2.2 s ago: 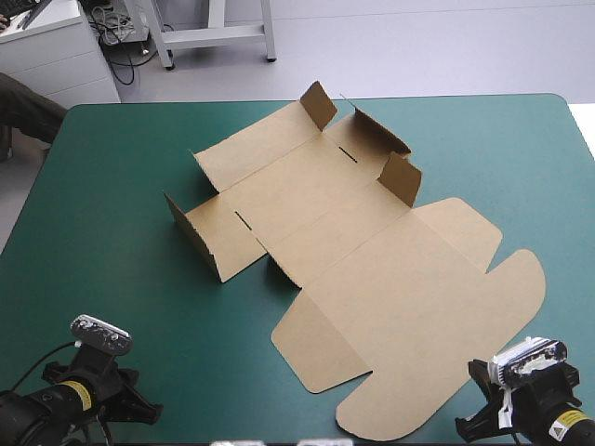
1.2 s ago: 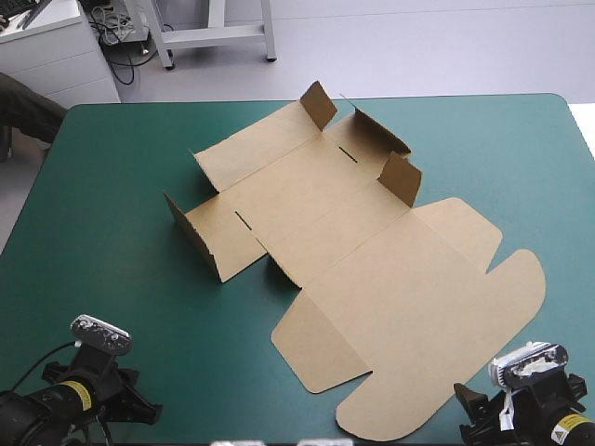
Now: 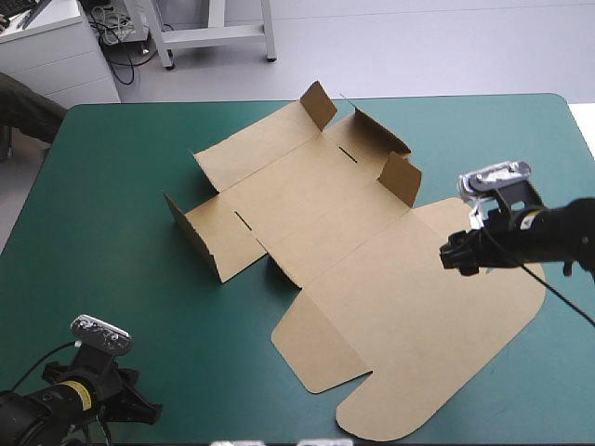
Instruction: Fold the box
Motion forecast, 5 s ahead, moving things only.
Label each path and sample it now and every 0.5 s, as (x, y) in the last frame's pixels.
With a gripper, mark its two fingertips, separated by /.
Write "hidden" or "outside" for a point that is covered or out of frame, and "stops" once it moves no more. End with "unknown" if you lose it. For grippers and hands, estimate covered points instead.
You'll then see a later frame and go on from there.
brown cardboard box: (364, 255) (364, 255) (364, 255) (358, 254) (344, 251) (330, 250) (316, 254) (299, 261) (296, 272) (302, 284) (302, 284)
left gripper: (138, 374)/(161, 409) (138, 374)/(161, 409) (138, 374)/(161, 409) (138, 374)/(161, 409) (138, 374)/(161, 409) (138, 374)/(161, 409) (138, 374)/(161, 409) (138, 374)/(161, 409) (138, 374)/(161, 409) (138, 374)/(161, 409) (130, 363)/(152, 402)
right gripper: (444, 260)/(443, 249) (423, 191)/(418, 183) (403, 181)/(397, 168) (385, 183)/(380, 168) (370, 177)/(366, 161) (352, 173)/(348, 156) (327, 172)/(320, 158) (306, 170)/(298, 162) (298, 178)/(286, 171) (312, 181)/(301, 163) (325, 150)/(340, 121)

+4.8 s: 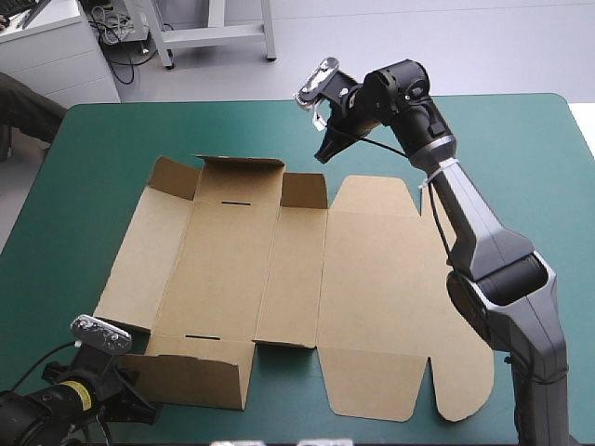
left gripper: (138, 374)/(161, 409) (117, 342)/(137, 388) (93, 262)/(124, 306) (92, 228)/(117, 260) (94, 205)/(111, 223) (97, 189)/(107, 194) (105, 235)/(113, 237) (115, 270)/(125, 267) (132, 277)/(147, 267) (145, 272)/(158, 262) (151, 261)/(160, 255)
right gripper: (321, 159)/(333, 128) (334, 134)/(353, 107) (362, 152)/(383, 122) (406, 221)/(429, 186) (453, 299)/(478, 258) (495, 371)/(523, 324) (499, 393)/(524, 340) (499, 409)/(521, 352) (495, 412)/(515, 355) (496, 411)/(516, 354) (499, 409)/(521, 352)

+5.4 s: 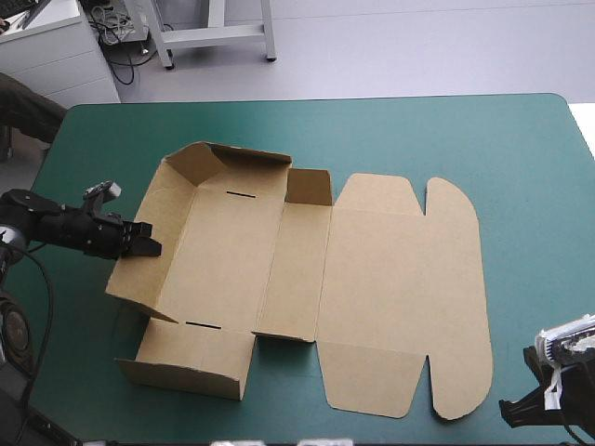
brown cardboard box: (304, 279) (324, 253) (322, 269) (328, 286) (337, 302) (324, 311) (316, 315) (316, 315) (312, 314) stops
left gripper: (156, 253)/(161, 249) (193, 191)/(197, 189) (236, 195)/(235, 200) (267, 196)/(265, 202) (295, 193)/(293, 200) (291, 198)/(289, 206) (288, 202)/(285, 210) (288, 201)/(285, 210) (283, 199)/(280, 208) stops
right gripper: (502, 407)/(525, 350) (519, 396)/(552, 342) (531, 389)/(568, 334) (531, 388)/(568, 333) (530, 388)/(566, 334) (537, 387)/(550, 331) (514, 308)/(518, 269) (455, 201)/(466, 183) (431, 167)/(441, 153) (418, 173)/(427, 166) (415, 200)/(423, 191)

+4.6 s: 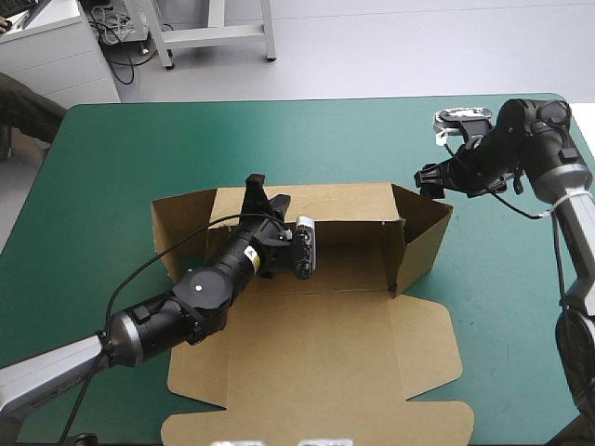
brown cardboard box: (311, 314) (310, 315) (309, 315) (306, 314) (305, 314) (303, 314) (314, 311) (343, 305) (371, 299) stops
left gripper: (283, 200)/(280, 208) (283, 200)/(280, 208) (283, 200)/(280, 208) (280, 198)/(278, 207) (280, 198)/(277, 206) (278, 198)/(275, 206) (285, 201)/(281, 217) (306, 207)/(297, 242) (326, 214)/(314, 266) (257, 175)/(267, 224) (154, 143)/(181, 179)
right gripper: (416, 178)/(425, 173) (415, 206)/(422, 196) (407, 238)/(415, 224) (394, 253)/(403, 242) (379, 253)/(389, 244) (371, 242)/(380, 241) (382, 225)/(391, 230) (398, 217)/(409, 217) (413, 208)/(427, 204) stops

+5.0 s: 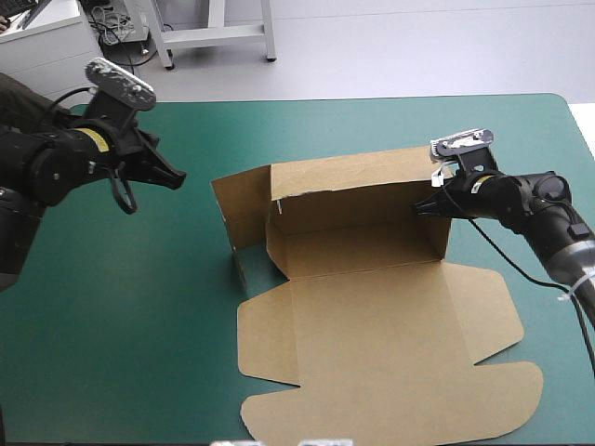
brown cardboard box: (375, 301) (372, 303) (363, 306) (357, 301) (353, 306) (348, 310) (346, 311) (346, 311) (346, 311) (346, 311) (365, 307)
left gripper: (157, 140)/(183, 177) (109, 193)/(139, 227) (95, 251)/(127, 291) (90, 261)/(124, 305) (88, 260)/(124, 305) (88, 260)/(124, 305) (88, 261)/(124, 305) (89, 262)/(124, 307) stops
right gripper: (414, 208)/(428, 203) (413, 208)/(427, 203) (408, 209)/(422, 204) (406, 193)/(420, 192) (392, 184)/(411, 191) (382, 174)/(395, 187) (384, 169)/(395, 185) (400, 171)/(414, 184) (403, 180)/(416, 195) (384, 193)/(400, 211) (381, 193)/(405, 209)

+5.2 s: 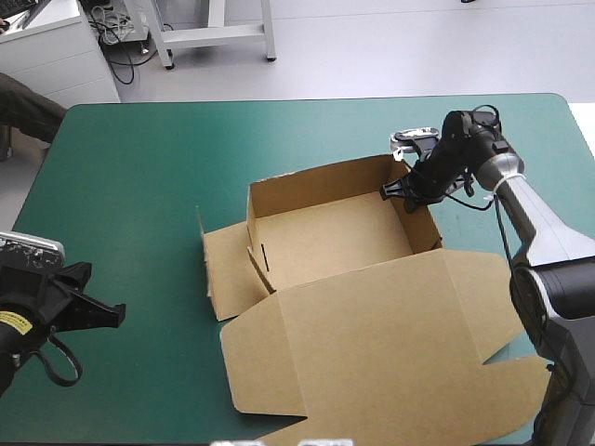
brown cardboard box: (373, 306) (392, 272) (408, 245) (406, 246) (402, 260) (395, 261) (394, 261) (401, 258) (372, 255) (359, 255) (351, 251)
left gripper: (90, 266)/(124, 309) (90, 266)/(124, 309) (107, 260)/(137, 296) (147, 247)/(166, 268) (154, 226)/(161, 232) (200, 236)/(205, 241) (236, 231)/(241, 237) (242, 214)/(248, 221) (235, 202)/(249, 212) (233, 185)/(249, 198) (230, 182)/(248, 195)
right gripper: (381, 192)/(408, 207) (414, 160)/(440, 167) (467, 138)/(488, 142) (475, 139)/(495, 141) (473, 158)/(494, 160) (470, 161)/(491, 163) (469, 162)/(490, 164) (465, 157)/(486, 159) (418, 153)/(440, 154) (398, 153)/(420, 153) (387, 151)/(409, 151)

